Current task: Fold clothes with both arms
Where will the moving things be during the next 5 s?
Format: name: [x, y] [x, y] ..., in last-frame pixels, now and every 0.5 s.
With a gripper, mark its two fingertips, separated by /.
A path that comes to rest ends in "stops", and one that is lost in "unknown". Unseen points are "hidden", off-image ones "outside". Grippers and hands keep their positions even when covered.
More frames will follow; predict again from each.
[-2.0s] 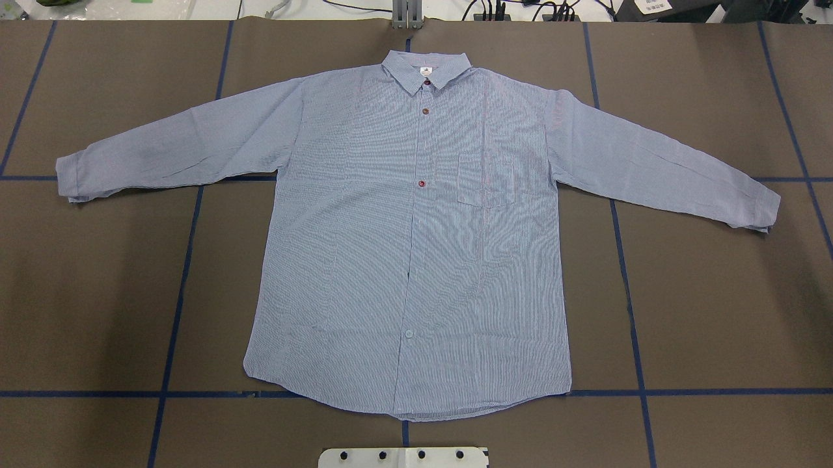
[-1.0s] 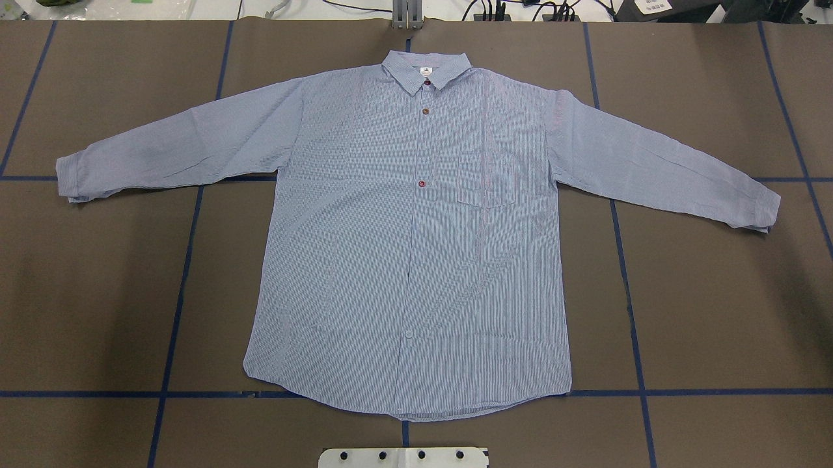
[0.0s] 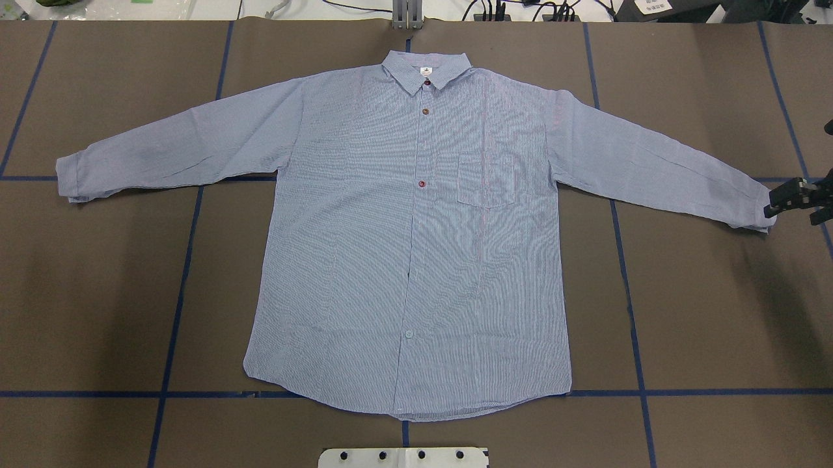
light blue striped shirt: [415, 229] [415, 229] [415, 229] [415, 229] [415, 229] [412, 229] [405, 230] [397, 232] [389, 235] stops
robot's right gripper: [765, 215]/[808, 223] [754, 214]/[788, 226] [749, 214]/[781, 227] [751, 220]/[775, 231] [763, 228]/[768, 230] [758, 212]/[758, 212] [680, 144]/[680, 144] [538, 115]/[538, 116] [428, 102]/[428, 102] [378, 110]/[378, 110] [361, 113]/[362, 114]

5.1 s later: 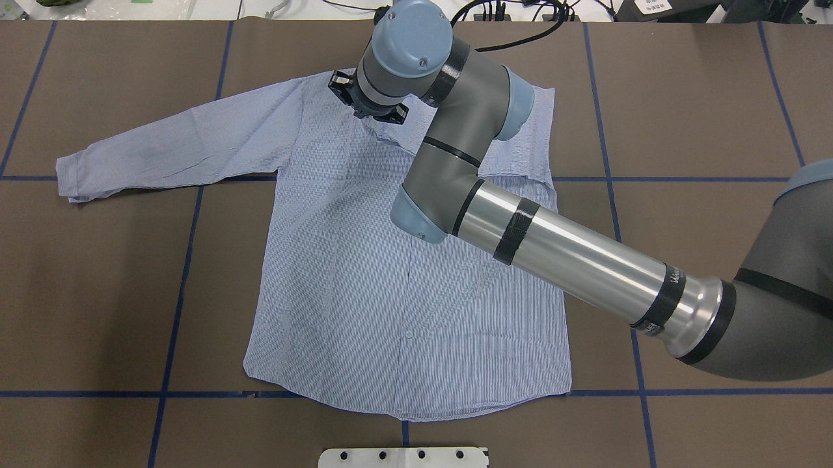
robot's left gripper: outside outside outside outside outside/[15, 173] [13, 172]/[54, 166] [34, 174]/[74, 167] [36, 180]/[72, 173] [42, 184]/[70, 180] [50, 184]/[70, 181] [56, 184]/[69, 182]
robot's right gripper: [360, 113]/[360, 113] [349, 115]/[349, 116] [326, 116]/[342, 124] [305, 103]/[349, 129] [407, 113]/[451, 139] [508, 128]/[552, 151] [526, 131]/[570, 154] stops

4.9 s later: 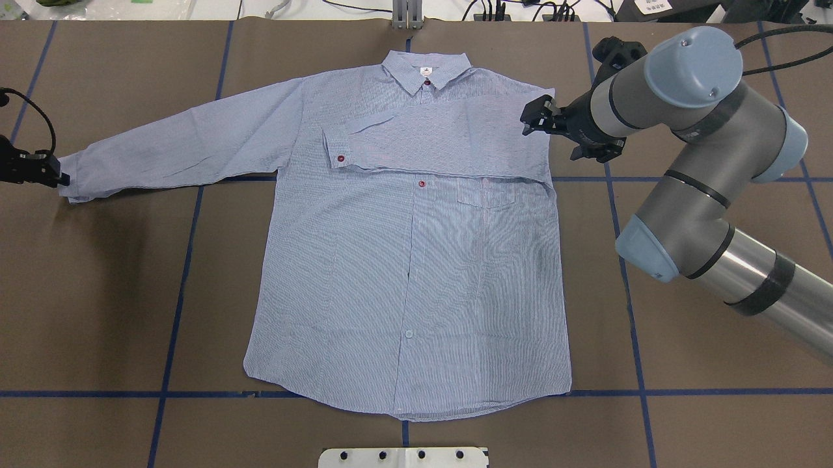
light blue striped shirt: [385, 237] [386, 237] [393, 237] [405, 241] [414, 245] stops
robot's left gripper: [56, 184]/[69, 182] [70, 174]/[71, 174] [147, 129]/[147, 129] [326, 124]/[327, 124] [449, 114]/[449, 114] [482, 148]/[482, 147] [493, 156]/[495, 153] [491, 168]/[520, 134] [431, 194]/[463, 162] [327, 202]/[363, 181] [286, 197]/[323, 178]
robot's right gripper: [527, 132]/[570, 154] [528, 130]/[572, 153] [560, 137]/[604, 160] [641, 148]/[688, 169] [675, 155]/[724, 174] [678, 155]/[727, 174] [681, 159]/[730, 178] [678, 169]/[728, 189] [614, 228]/[660, 255] [552, 319]/[592, 351] [545, 362]/[579, 396]

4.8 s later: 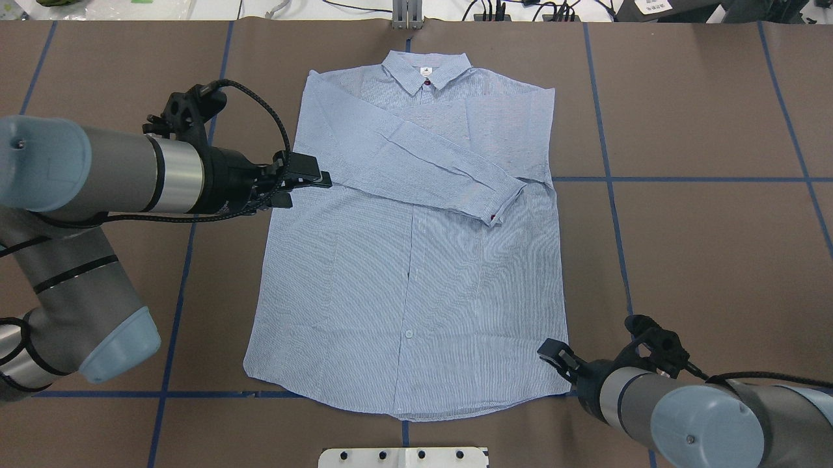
robot's left gripper: [294, 199]/[330, 181] [283, 193]/[320, 175] [280, 191]/[316, 172] [276, 190]/[312, 171] [274, 191]/[310, 171] [273, 192]/[309, 173] [225, 229]/[260, 211] [215, 301]/[251, 284] [226, 331]/[262, 315] [233, 355]/[267, 341] [234, 360]/[266, 348]
robot's right gripper: [545, 353]/[581, 386] [547, 368]/[578, 400] [549, 371]/[574, 397] [552, 373]/[573, 395] [554, 376]/[573, 395] [562, 385]/[563, 386] [557, 388]/[557, 389] stops

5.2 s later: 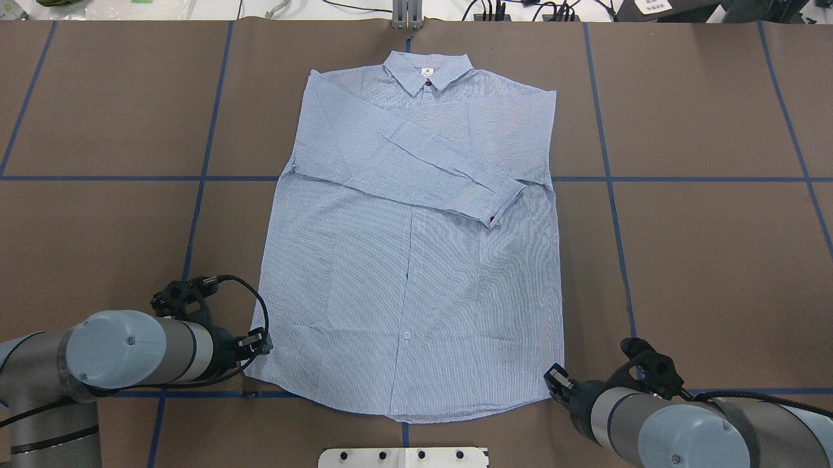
light blue striped shirt: [414, 248] [414, 248] [414, 248] [414, 248] [414, 249] [414, 254] [417, 264] [418, 264] [415, 233] [418, 192] [412, 183]
robot's left gripper: [237, 360]/[266, 348] [240, 360]/[264, 350] [245, 360]/[259, 355] [243, 367]/[261, 359] [251, 365]/[252, 365] [252, 375]/[252, 375] [267, 417]/[267, 416] [273, 408]/[273, 408] [257, 320]/[258, 320] [244, 268]/[245, 268] [252, 204]/[253, 204]
robot's right gripper: [555, 391]/[556, 392] [555, 391]/[555, 392] [554, 391]/[555, 392] [554, 390]/[554, 391] [554, 389]/[554, 390] [557, 385]/[557, 386] [581, 385]/[582, 386] [577, 370]/[578, 371] [575, 289]/[575, 290] [597, 207]/[597, 208] [570, 149]/[570, 150]

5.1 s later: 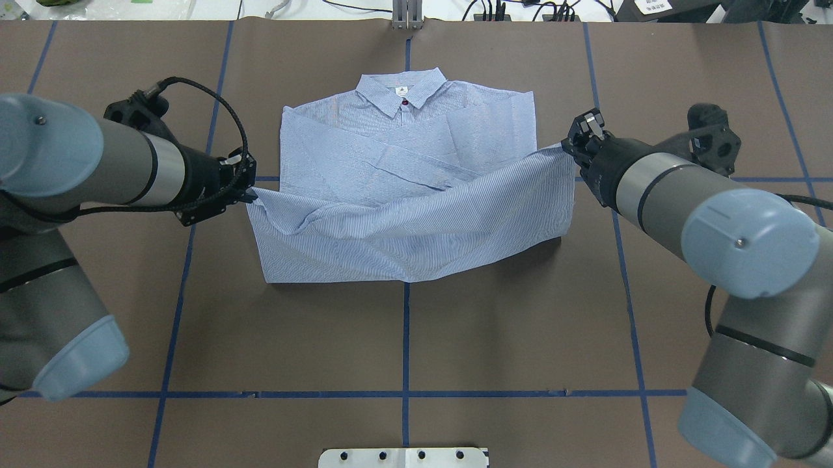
light blue striped shirt: [411, 182] [409, 169] [413, 166] stops
robot's left gripper: [250, 194]/[251, 193] [245, 135]/[246, 135] [270, 119]/[270, 119] [271, 115]/[271, 115] [273, 113]/[273, 113] [259, 101]/[267, 97] [240, 80]/[261, 70] [237, 78]/[259, 67] [235, 79]/[257, 67] [233, 80]/[255, 69] [229, 83]/[251, 71]
robot's right gripper: [568, 140]/[569, 141] [563, 91]/[563, 92] [551, 85]/[552, 85] [537, 88]/[538, 89] [536, 94]/[536, 94] [534, 94]/[535, 97] [532, 72]/[539, 89] [532, 142]/[542, 162] [544, 185]/[556, 205] [545, 206]/[559, 229] [543, 210]/[561, 241]

